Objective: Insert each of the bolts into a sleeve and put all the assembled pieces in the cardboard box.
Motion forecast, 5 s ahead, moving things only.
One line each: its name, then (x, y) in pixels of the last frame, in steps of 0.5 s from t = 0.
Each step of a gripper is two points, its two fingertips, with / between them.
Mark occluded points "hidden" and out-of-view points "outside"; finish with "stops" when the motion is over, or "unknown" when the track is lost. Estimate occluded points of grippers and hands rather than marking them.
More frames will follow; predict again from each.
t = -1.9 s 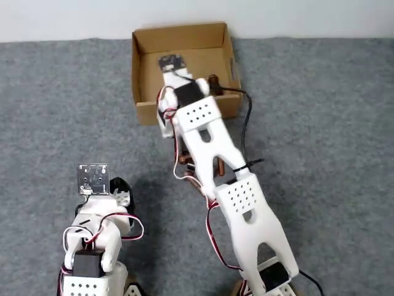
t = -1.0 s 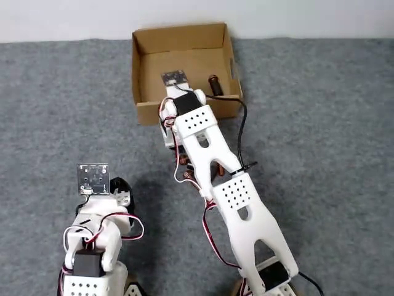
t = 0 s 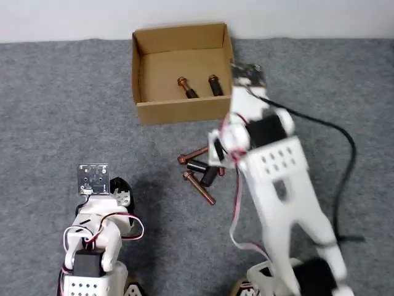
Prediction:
copper bolt: (220, 159) (220, 159) (220, 159) (220, 159) (220, 159) (220, 159) (220, 159) (221, 158) (220, 157) (226, 137) (220, 129)
black sleeve: hidden hidden hidden (275, 198) (275, 198) (275, 198) (275, 198) (275, 198) (275, 198) (273, 198) (259, 198)
left gripper: (113, 181)/(119, 179) (143, 168)/(151, 167) (173, 155)/(183, 155) (203, 142)/(215, 143) (209, 146)/(224, 146) (213, 149)/(229, 149) (213, 150)/(228, 150) (217, 154)/(231, 154) (216, 153)/(226, 153) (223, 132)/(231, 132) (216, 124)/(225, 125)
right gripper: (227, 152)/(241, 152) (239, 167)/(254, 169) (252, 182)/(267, 186) (265, 197)/(281, 203) (265, 197)/(281, 203) (265, 197)/(281, 203) (265, 197)/(281, 203) (265, 197)/(281, 203) (265, 197)/(281, 203) (264, 197)/(280, 203) (250, 198)/(265, 202)

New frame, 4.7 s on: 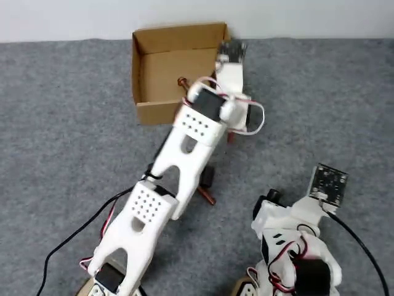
copper bolt: (231, 124) (213, 132) (194, 140) (176, 150) (164, 166) (166, 162) (171, 168) (171, 168) (171, 168) (171, 168) (174, 172)
black sleeve: (273, 198) (250, 198) (228, 199) (208, 198) (196, 195) (184, 198) (185, 200) (186, 201) (186, 201) (186, 201) (191, 197)
left gripper: (228, 118)/(236, 118) (209, 127)/(217, 129) (190, 136)/(198, 140) (172, 146)/(181, 151) (159, 160)/(171, 163) (160, 155)/(172, 158) (165, 162)/(177, 165) (165, 162)/(176, 164) (165, 162)/(176, 164) (165, 162)/(176, 164) (169, 166)/(181, 168)
right gripper: (263, 197)/(279, 203) (241, 198)/(256, 201) (220, 200)/(234, 198) (200, 201)/(214, 196) (190, 198)/(203, 192) (178, 203)/(190, 194) (177, 203)/(190, 193) (178, 203)/(191, 194) (178, 203)/(191, 194) (178, 203)/(191, 194) (183, 199)/(195, 188)

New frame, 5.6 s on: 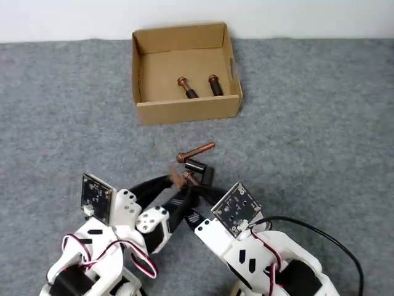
copper bolt: (183, 188) (192, 194) (208, 182) (234, 150) (214, 97) (196, 60) (185, 88) (172, 93) (158, 97) (153, 99) (153, 99)
black sleeve: (191, 198) (193, 196) (209, 185) (234, 153) (214, 100) (198, 57) hidden hidden (155, 101) stops
copper bolt in black sleeve: (188, 89) (188, 89) (188, 89) (188, 89) (188, 89) (188, 89) hidden hidden (203, 83) stops
left gripper: (172, 178)/(191, 188) (164, 183)/(188, 192) (138, 176)/(147, 179) (110, 172)/(116, 173) (113, 178)/(119, 178) (114, 182)/(120, 182) (110, 182)/(116, 183) stops
right gripper: (184, 199)/(195, 189) (186, 198)/(200, 186) (200, 186)/(216, 178) (223, 152)/(241, 152) (203, 98)/(221, 98) (186, 61)/(204, 60) (179, 91)/(194, 86) (179, 114)/(196, 107) (180, 138)/(199, 128) (183, 152)/(201, 143) (188, 162)/(204, 152)

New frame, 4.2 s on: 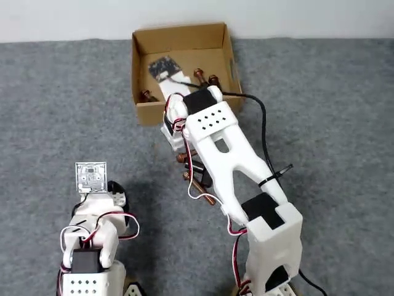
black sleeve: (195, 166) (196, 166) (198, 166) (199, 165) (200, 162) hidden hidden (279, 194) stops
left gripper: (110, 182)/(116, 183) (110, 182)/(116, 183) (110, 182)/(116, 183) (110, 182)/(116, 183) (110, 182)/(116, 183) (115, 179)/(121, 180) (127, 173)/(134, 172) (143, 170)/(152, 168) (169, 180)/(186, 177) (178, 186)/(198, 181) (181, 184)/(200, 181)
right gripper: (180, 147)/(199, 137) (185, 156)/(203, 147) (190, 165)/(206, 156) (194, 168)/(207, 161) (200, 165)/(213, 160) (219, 170)/(233, 168) (246, 182)/(261, 185) (269, 192)/(285, 199) stops

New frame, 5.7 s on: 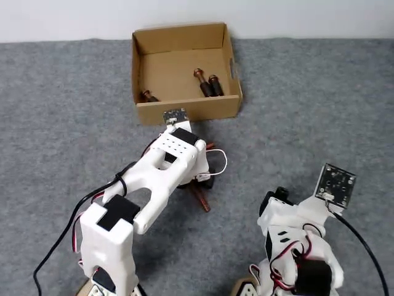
copper bolt: (198, 193) (189, 192) (183, 189) (178, 187) (170, 179) (170, 171) (171, 175) (173, 181) (174, 188) (184, 203) (189, 209)
black sleeve: (280, 196) (279, 196) (272, 197) (250, 199) (218, 206) (196, 218) (192, 217) (192, 213) stops
left gripper: (182, 186)/(198, 183) (183, 182)/(192, 181) (178, 175)/(188, 175) (172, 172)/(183, 172) (163, 167)/(174, 168) (159, 159)/(172, 161) (161, 163)/(174, 164) (163, 169)/(176, 171) (165, 175)/(178, 177) (173, 195)/(188, 201) (166, 192)/(193, 205)
right gripper: (271, 194)/(287, 201) (270, 194)/(286, 201) (262, 195)/(278, 201) (240, 200)/(257, 201) (209, 209)/(225, 205) (189, 222)/(203, 212) (184, 221)/(197, 210) (183, 217)/(196, 205) (182, 212)/(195, 200) stops

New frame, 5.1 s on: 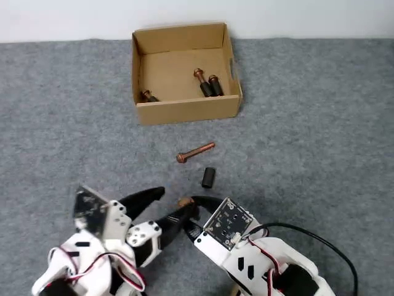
copper bolt: (190, 210) (217, 181) (218, 136) (193, 78) (183, 83) hidden (185, 93) stops
black sleeve: (191, 212) (215, 192) hidden hidden hidden hidden hidden hidden (187, 97) stops
left gripper: (164, 190)/(194, 205) (126, 176)/(132, 177) (114, 181)/(120, 181) (114, 181)/(121, 182) (113, 181)/(119, 182) stops
right gripper: (183, 213)/(195, 200) (208, 183)/(225, 176) (206, 138)/(224, 135) (182, 81)/(200, 76) (176, 88)/(191, 82) (179, 91)/(197, 85) (184, 100)/(204, 95) (189, 132)/(209, 127) (194, 166)/(214, 161) (198, 179)/(215, 173) (201, 180)/(214, 175)

